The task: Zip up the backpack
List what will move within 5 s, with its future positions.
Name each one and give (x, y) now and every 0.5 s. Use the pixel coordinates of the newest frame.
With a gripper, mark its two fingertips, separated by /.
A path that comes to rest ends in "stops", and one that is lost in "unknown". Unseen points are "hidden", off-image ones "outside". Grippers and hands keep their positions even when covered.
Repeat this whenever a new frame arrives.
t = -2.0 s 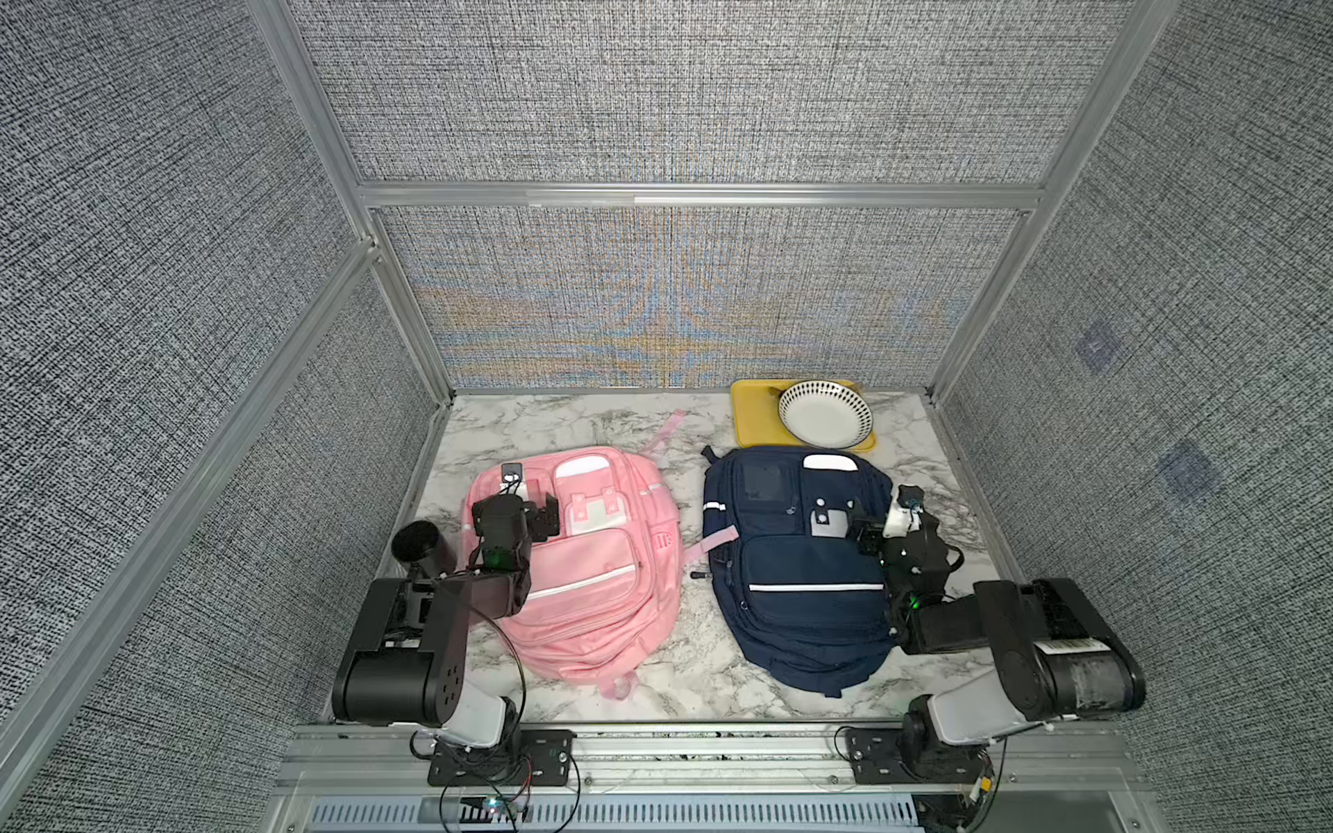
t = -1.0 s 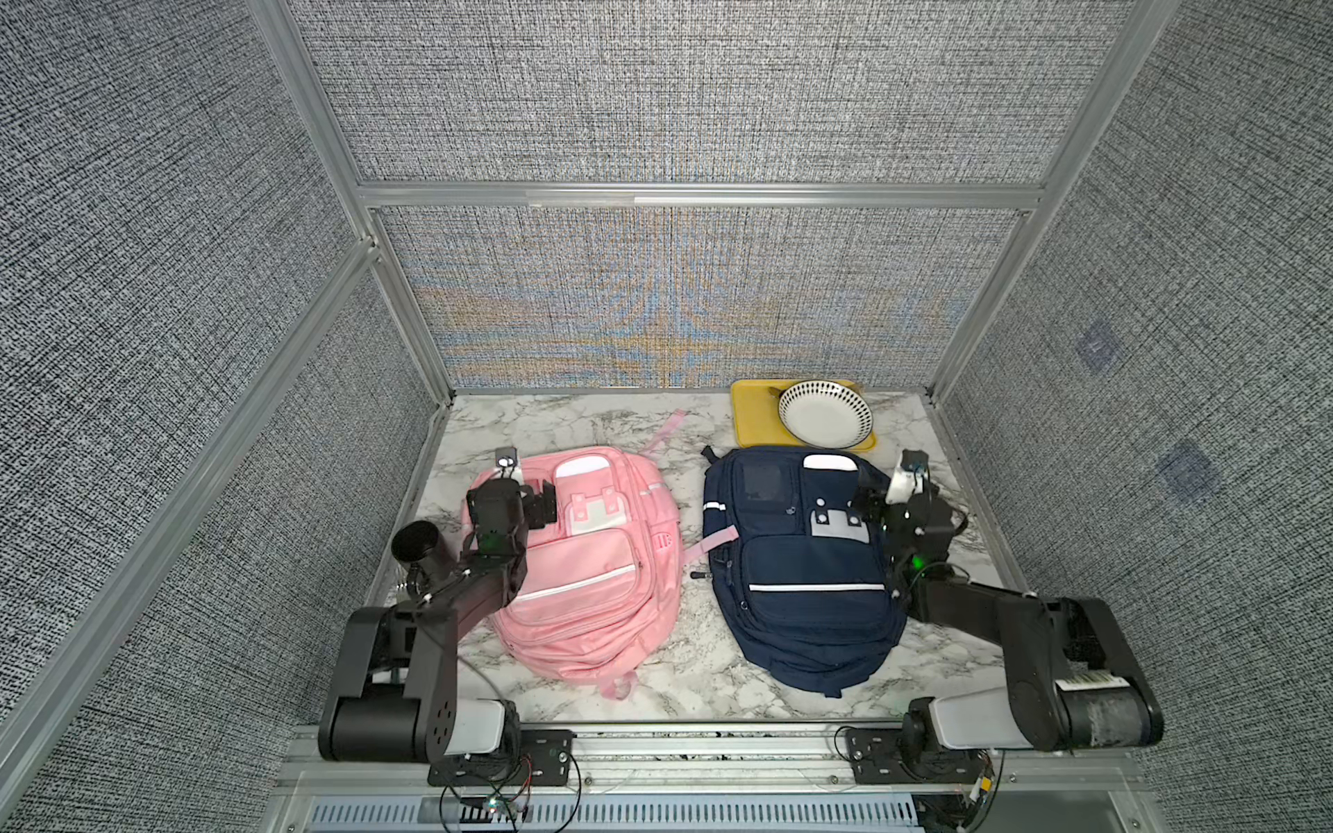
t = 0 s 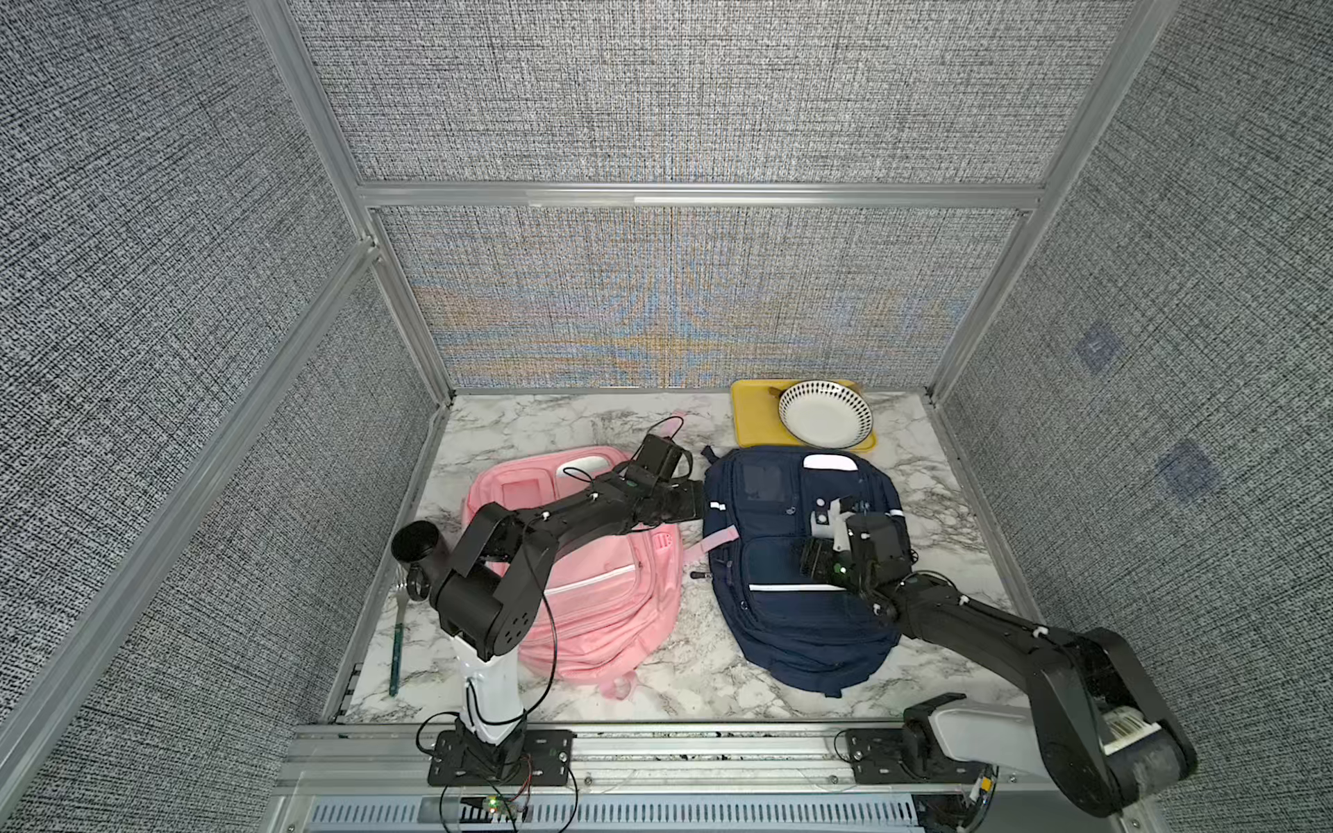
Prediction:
navy blue backpack: (804, 564) (814, 555) (822, 550) (824, 550) (827, 550) (832, 551) stops
robot's left gripper: (679, 510)/(710, 505) (659, 529)/(691, 523) (692, 504)/(725, 500) (710, 514)/(736, 508) (740, 496)/(741, 495) (742, 507)/(743, 507) stops
robot's right gripper: (793, 548)/(819, 555) (819, 527)/(845, 536) (822, 536)/(849, 544) (813, 548)/(840, 556) (803, 549)/(829, 555) (767, 566)/(786, 569) (763, 586)/(781, 589) (761, 583)/(779, 587) (761, 577)/(775, 580) (771, 579)/(772, 579) (771, 582)/(773, 582)

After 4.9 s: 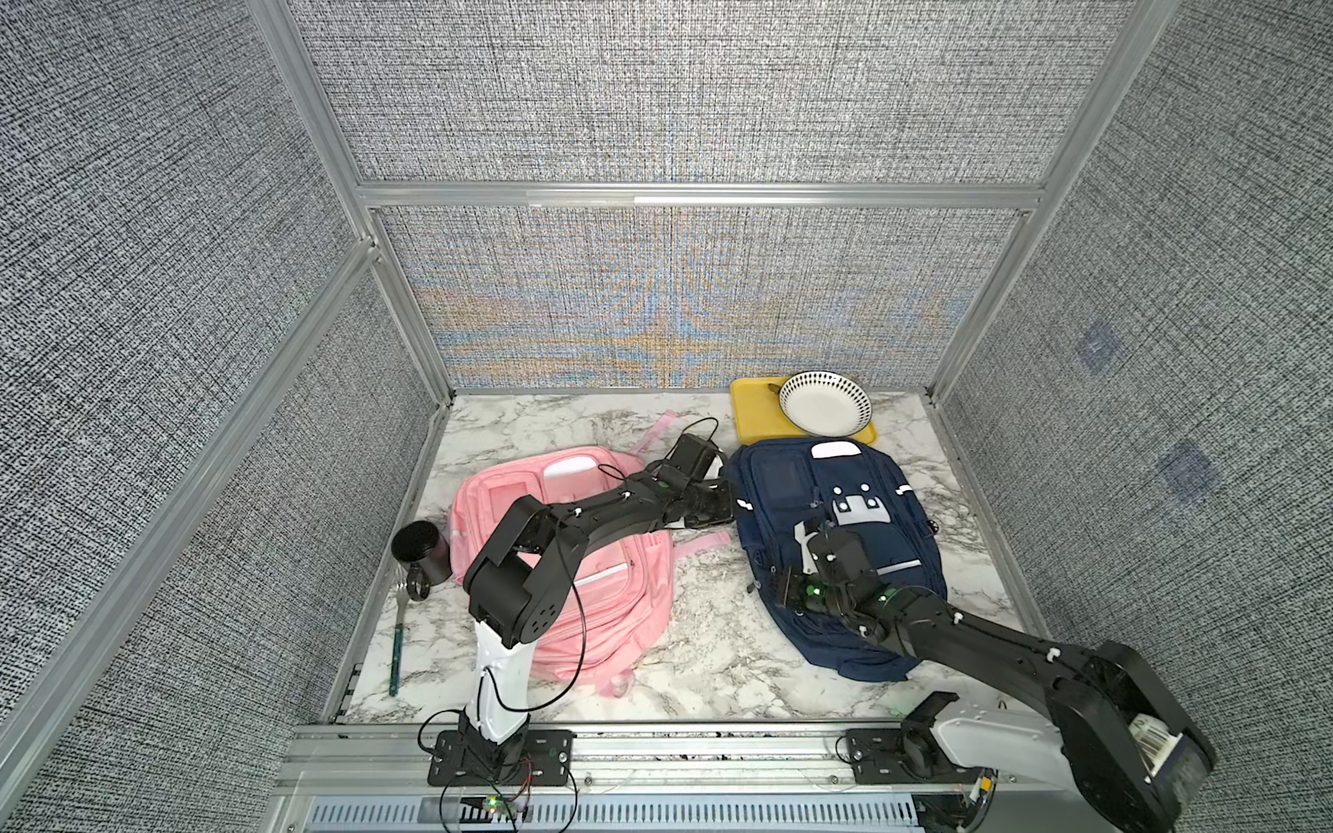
robot's left gripper: (740, 511)/(742, 510) (718, 503)/(720, 503) (706, 494)/(708, 493) (726, 514)/(737, 510) (757, 543)/(770, 537) (759, 546)/(771, 541) (769, 542)/(770, 541) (768, 538)/(769, 537) (764, 528)/(765, 527) (757, 524)/(758, 522) (747, 523)/(758, 518)
robot's right gripper: (771, 582)/(773, 582) (770, 589)/(772, 589) (783, 610)/(784, 610) (767, 594)/(769, 594) (766, 586)/(768, 586) (766, 582)/(768, 582) (766, 588)/(768, 588) (771, 598)/(772, 598) (777, 605)/(778, 605) stops

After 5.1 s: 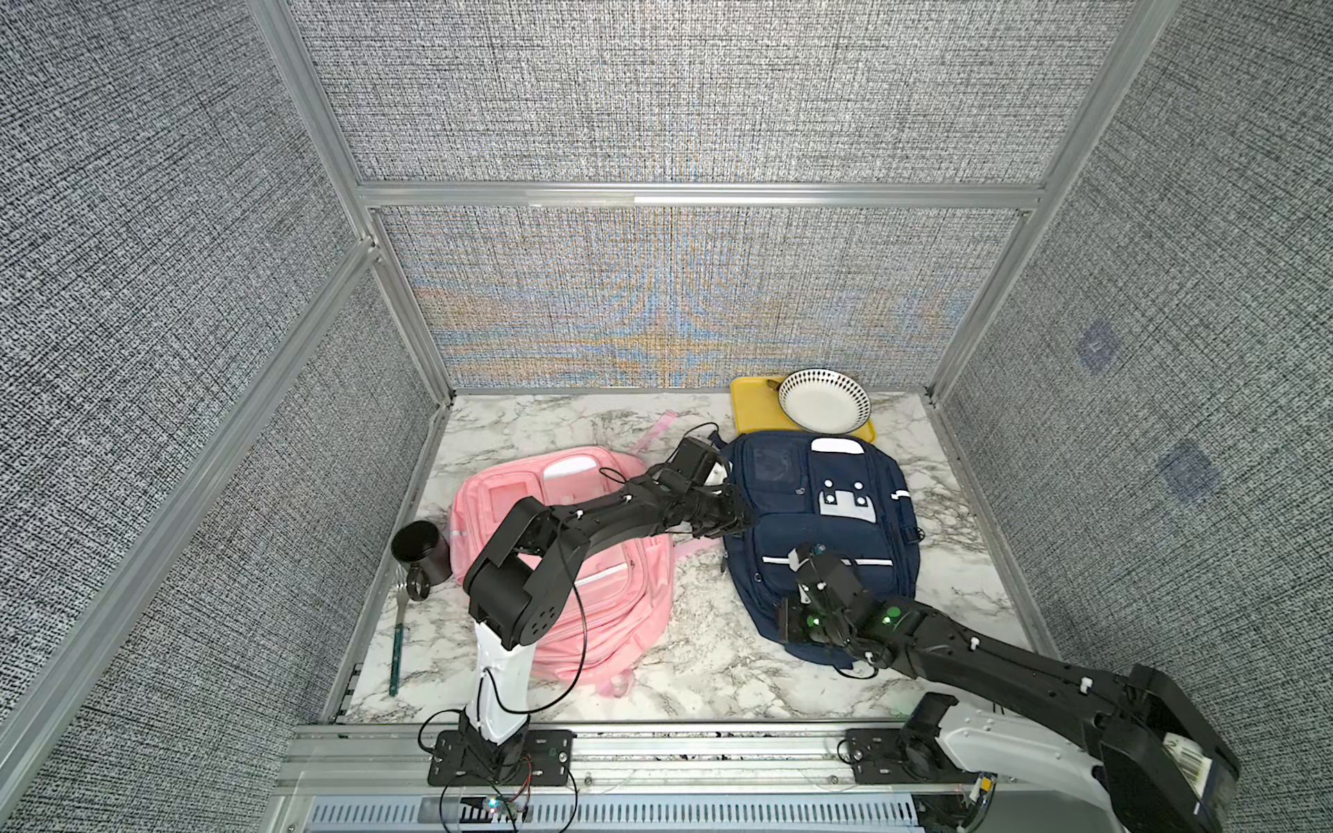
navy blue backpack: (823, 544) (820, 542) (817, 541) (814, 539) (813, 539) (809, 537) (801, 535) stops
robot's left gripper: (749, 526)/(760, 522) (755, 568)/(767, 565) (748, 577)/(760, 572) (747, 587)/(759, 583) (754, 583)/(757, 582) (743, 576)/(745, 575) (727, 570)/(728, 569) (720, 570)/(729, 566) (733, 578)/(748, 573) (740, 586)/(755, 581) (749, 583)/(751, 582)

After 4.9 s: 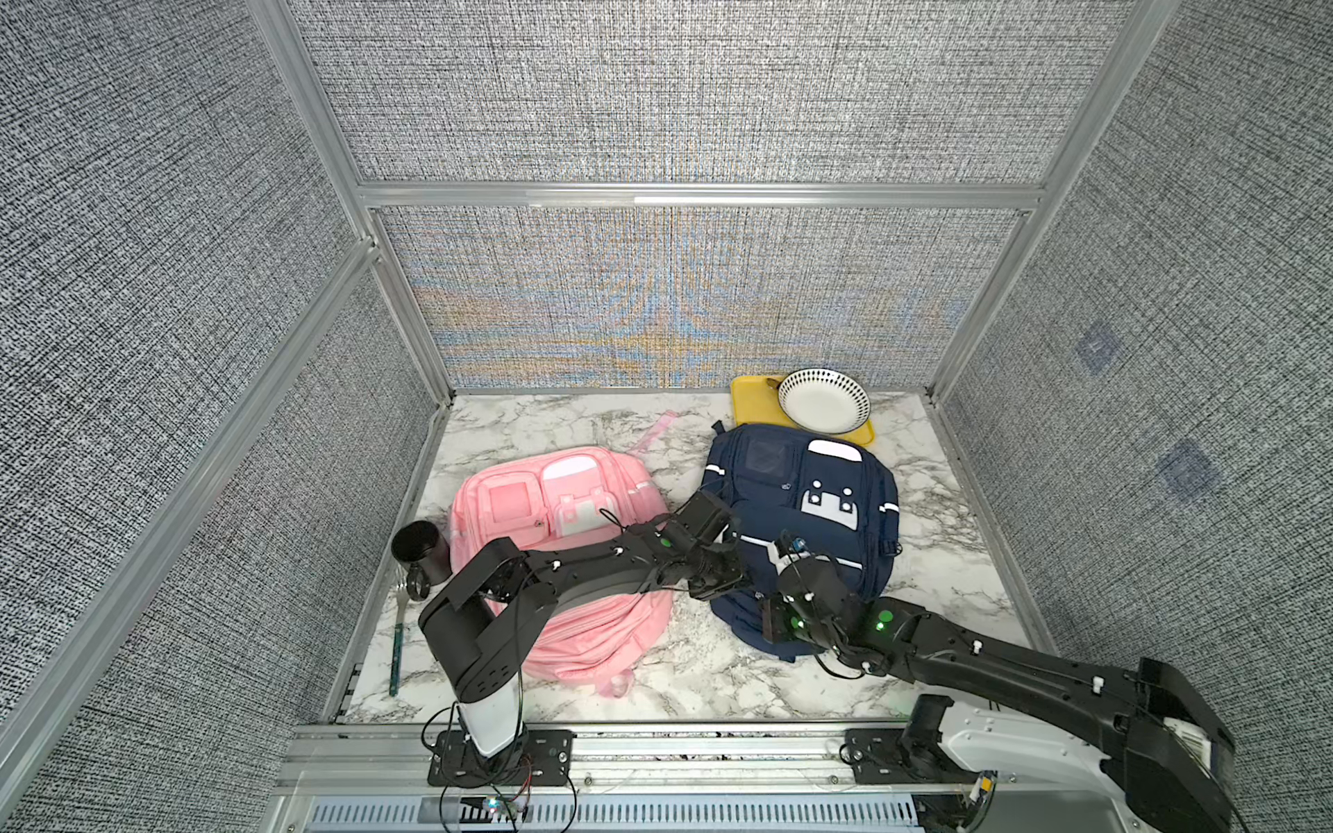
navy blue backpack: (800, 535) (792, 533) (783, 529) (779, 526) stops
robot's left gripper: (751, 584)/(751, 584) (729, 572)/(730, 571) (712, 562)/(713, 562) (704, 563)/(715, 558) (729, 580)/(747, 573) (730, 586)/(751, 577) (738, 585)/(744, 583) (739, 579)/(740, 579) stops
robot's right gripper: (759, 604)/(760, 603) (776, 610)/(778, 610) (798, 617)/(800, 617) (777, 609)/(779, 609) (771, 601)/(773, 601) (767, 602)/(769, 602) (771, 611)/(773, 610) (777, 609)/(779, 609) (789, 610)/(790, 610) (810, 602)/(811, 602) (820, 586)/(822, 586)

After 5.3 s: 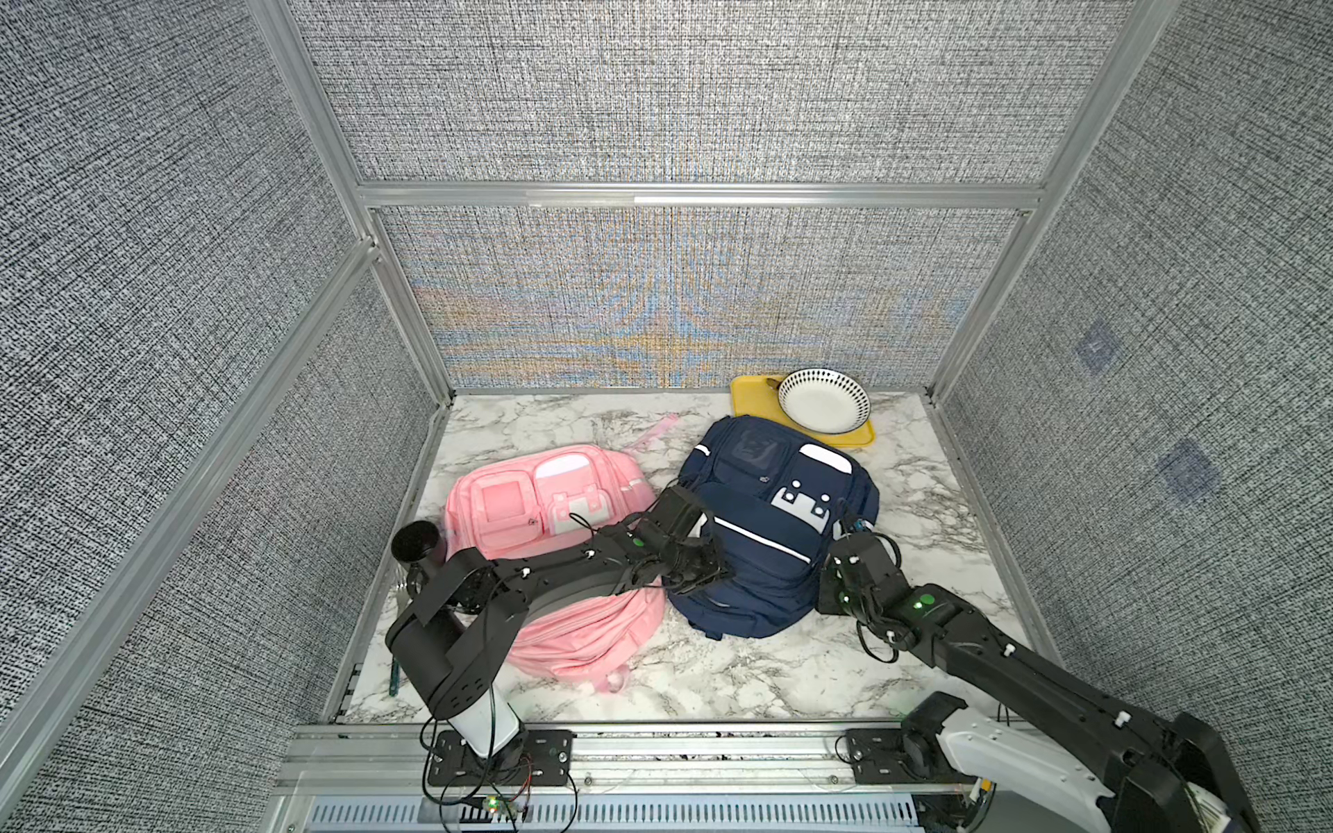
navy blue backpack: (773, 525) (773, 525) (772, 525) (769, 524) (771, 521) (777, 521) (793, 526) stops
robot's left gripper: (732, 574)/(733, 574) (733, 574)/(734, 573) (734, 573)/(735, 572) (737, 566)/(738, 566) (742, 561)/(743, 560) (754, 574)/(755, 574) (790, 592)/(794, 591) (734, 557)/(760, 553) (685, 467)/(707, 464) (700, 475)/(716, 469) (713, 479)/(716, 478)
robot's right gripper: (825, 578)/(827, 579) (833, 564)/(835, 565) (840, 560)/(842, 561) (850, 543)/(852, 543) (857, 538)/(859, 538) (863, 537)/(864, 537) (882, 531)/(884, 531) (865, 506)/(898, 514) (760, 553)/(790, 553) (767, 566)/(797, 567) (785, 571)/(818, 577)

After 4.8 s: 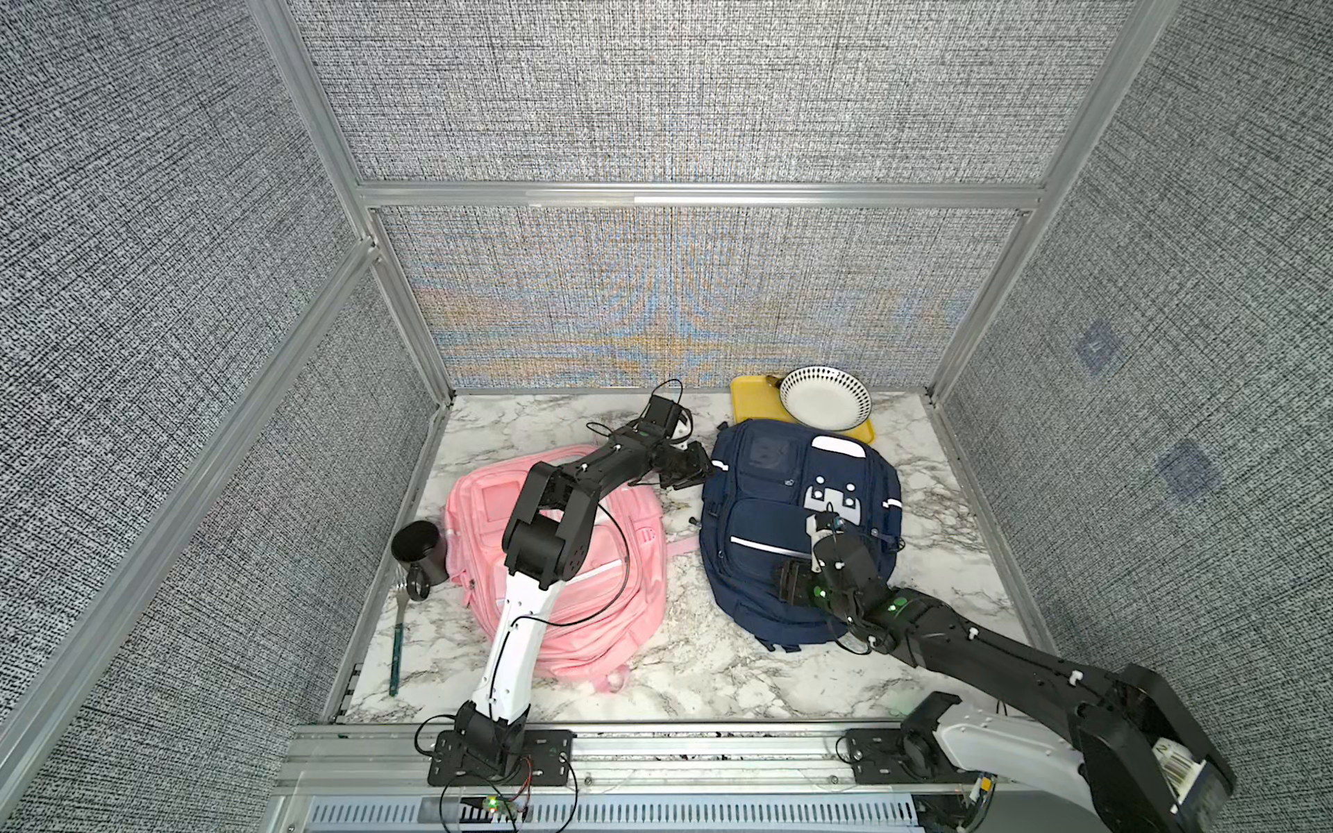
navy blue backpack: (800, 531) (804, 529) (800, 529) (796, 534) (805, 552) (823, 580) (817, 574) (804, 559) (793, 546) stops
white bowl with patterned rim: (825, 398) (825, 396) (813, 392) (799, 394) stops
robot's left gripper: (706, 479)/(718, 474) (716, 481)/(716, 481) (711, 500)/(711, 500) (713, 523)/(713, 523) (730, 556)/(730, 556) (733, 568)/(733, 568) (735, 569)/(735, 569) (719, 577)/(719, 577) stops
robot's right gripper: (772, 569)/(803, 572) (810, 559)/(839, 570) (812, 553)/(841, 563) (808, 550)/(839, 558) (801, 557)/(834, 565) (762, 629)/(793, 634) (770, 634)/(808, 646) (786, 603)/(818, 617) (776, 572)/(814, 581) (762, 589)/(801, 593) (733, 650)/(770, 658)

